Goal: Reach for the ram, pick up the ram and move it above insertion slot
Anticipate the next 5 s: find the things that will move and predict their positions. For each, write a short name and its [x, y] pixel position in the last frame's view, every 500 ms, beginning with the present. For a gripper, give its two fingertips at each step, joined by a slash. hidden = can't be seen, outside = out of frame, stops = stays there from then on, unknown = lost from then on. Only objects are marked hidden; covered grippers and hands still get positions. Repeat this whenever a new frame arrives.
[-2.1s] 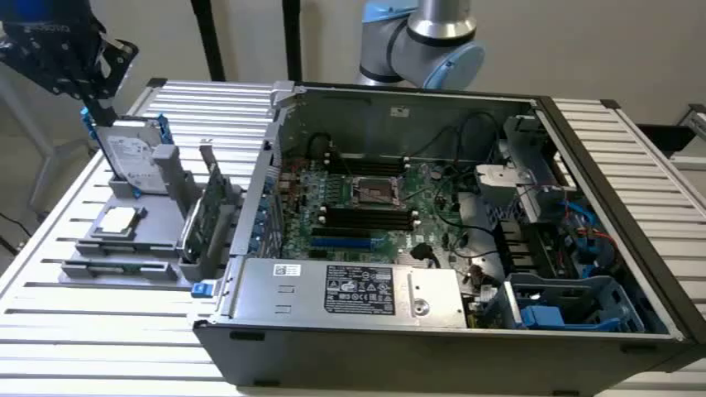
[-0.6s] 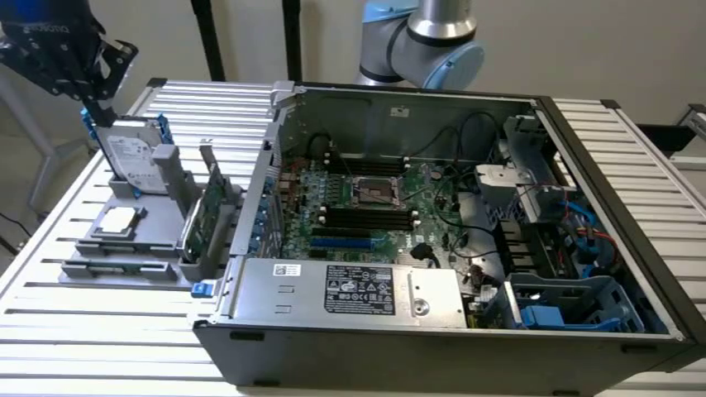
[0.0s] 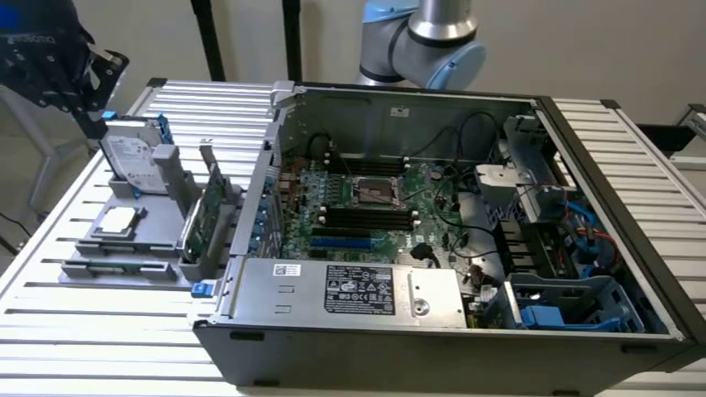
black two-finger gripper: [94, 138]/[100, 136] [86, 151]/[93, 148] [79, 162]/[86, 158] [72, 169]/[79, 166] [67, 173]/[74, 170] [67, 175]/[73, 171] [67, 177]/[73, 173] [67, 179]/[74, 175] [69, 181]/[75, 178] stops

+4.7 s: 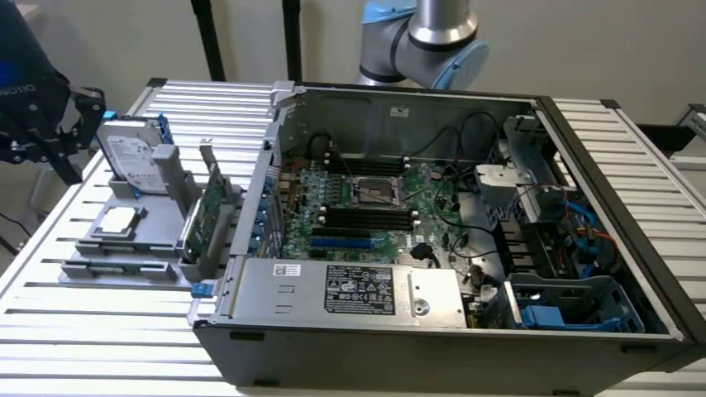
black two-finger gripper: [71, 184]/[77, 181] [72, 186]/[78, 183] [73, 187]/[79, 184] [73, 188]/[80, 185] [74, 189]/[80, 185] [75, 190]/[80, 186] [75, 191]/[81, 187] [76, 192]/[81, 188] stops

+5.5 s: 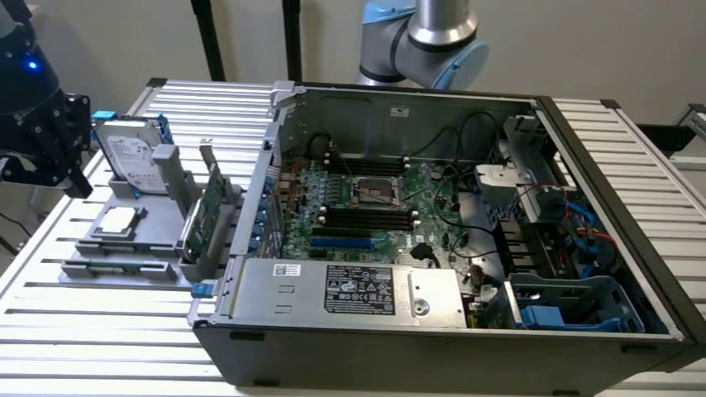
black two-finger gripper: [81, 197]/[85, 193] [83, 199]/[87, 195] [83, 202]/[88, 195] [77, 207]/[90, 188] [77, 213]/[93, 189] [81, 219]/[96, 194] [84, 224]/[99, 200] [86, 229]/[100, 205] [87, 235]/[101, 210] [88, 240]/[101, 215] [89, 246]/[102, 220]

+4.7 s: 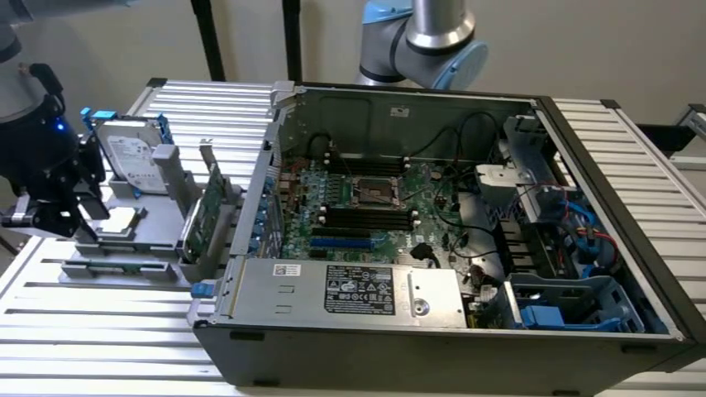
black two-finger gripper: [88, 243]/[101, 217] [90, 248]/[102, 222] [92, 252]/[103, 226] [94, 256]/[105, 232] [97, 260]/[108, 237] [100, 263]/[110, 241] [103, 267]/[113, 245] [107, 271]/[115, 249] [110, 274]/[119, 252] [113, 276]/[122, 254] [115, 278]/[125, 256]

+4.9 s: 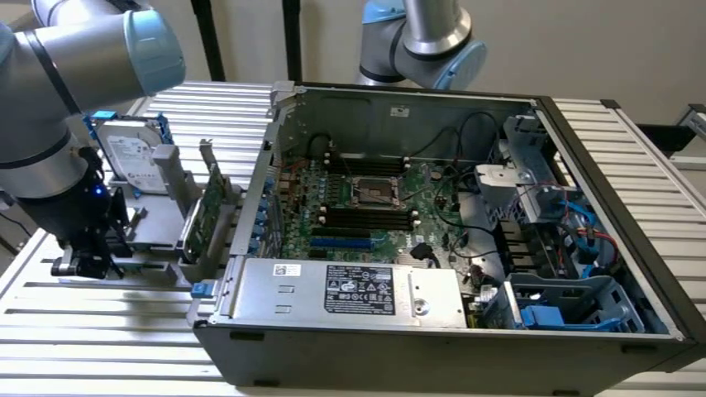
black two-finger gripper: [115, 278]/[125, 256] [117, 278]/[126, 256] [119, 277]/[127, 257] [125, 272]/[128, 263] [127, 270]/[128, 266] [127, 270]/[128, 266] [127, 270]/[128, 265] [126, 268]/[127, 264] [125, 267]/[126, 262] [124, 265]/[125, 260] [120, 262]/[122, 257]

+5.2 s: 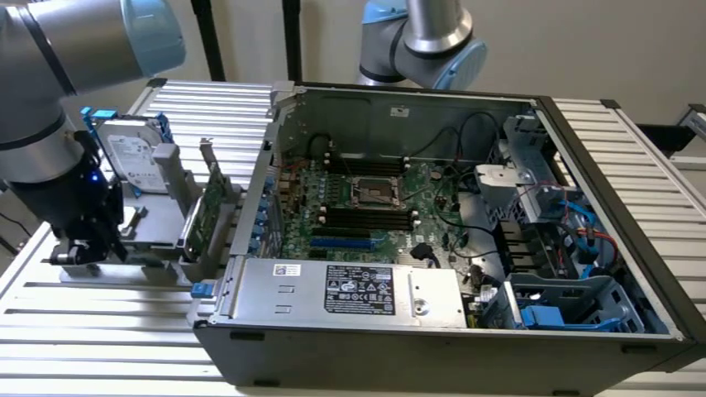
green RAM stick: [113, 259] [108, 250] [105, 240] [106, 229] [108, 218] [113, 204] [119, 191] [128, 178] [144, 169] [161, 168] [175, 168]
black two-finger gripper: [119, 260]/[120, 256] [114, 251]/[115, 247] [110, 242]/[113, 237] [111, 231]/[113, 227] [113, 220]/[115, 216] [120, 208]/[122, 203] [128, 194]/[130, 190] [138, 181]/[140, 177] [153, 173]/[155, 168] [170, 170]/[172, 166] [184, 170]/[186, 165]

